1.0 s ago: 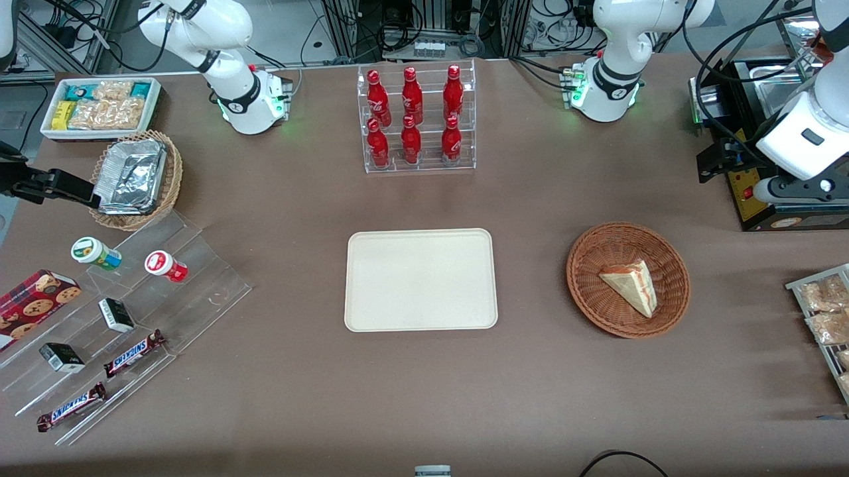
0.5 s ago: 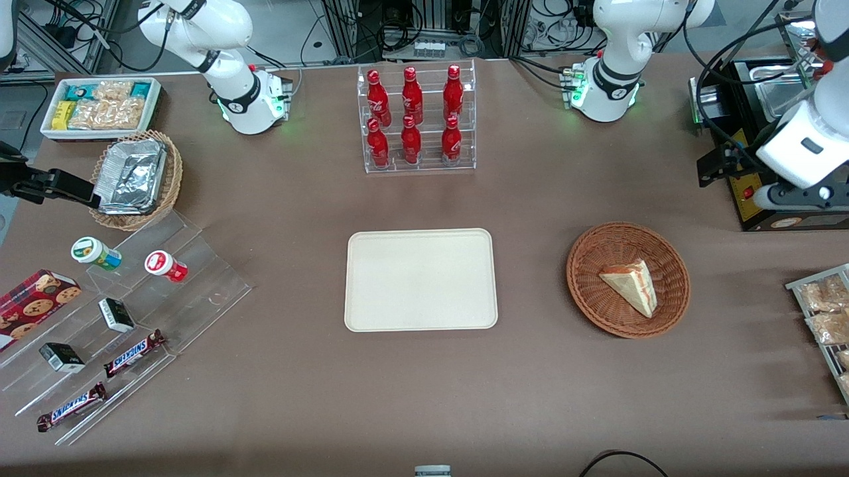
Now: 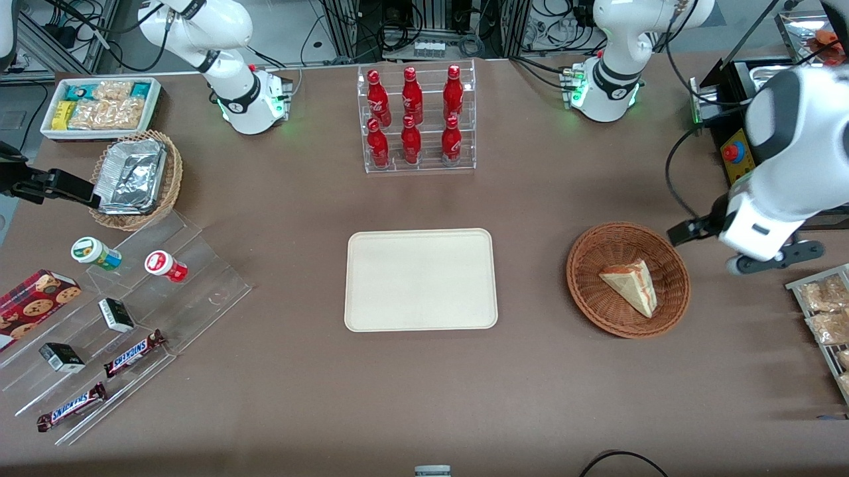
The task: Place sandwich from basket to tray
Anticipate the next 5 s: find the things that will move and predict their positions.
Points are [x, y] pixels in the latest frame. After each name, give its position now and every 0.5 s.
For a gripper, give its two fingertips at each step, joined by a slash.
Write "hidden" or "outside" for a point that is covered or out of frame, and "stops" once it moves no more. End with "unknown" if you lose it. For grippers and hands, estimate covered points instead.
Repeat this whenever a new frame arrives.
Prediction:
triangular sandwich: [631, 286] [631, 286] [631, 286] [631, 286] [631, 286] [624, 287] [595, 269] [532, 258] [486, 264] [440, 270] [419, 273]
gripper: [676, 239]/[721, 228] [650, 271]/[679, 251] [637, 275]/[662, 254] [627, 281]/[651, 259] [626, 282]/[642, 266] [623, 282]/[629, 276] [597, 255]/[602, 252] [528, 240]/[534, 238] [454, 243]/[461, 242] [421, 257]/[427, 257] [409, 262]/[425, 260]

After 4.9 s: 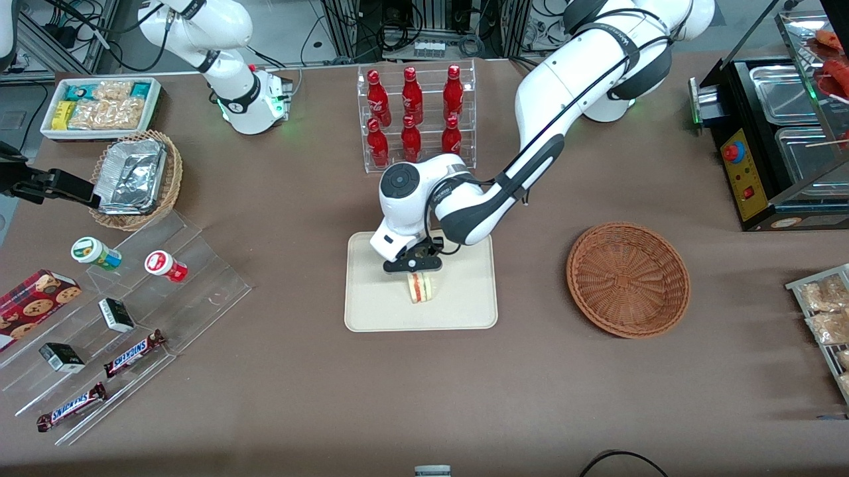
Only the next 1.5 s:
gripper: [411, 261]/[424, 260] [414, 267]/[451, 260] [486, 245]/[530, 231] [576, 222]/[628, 213]

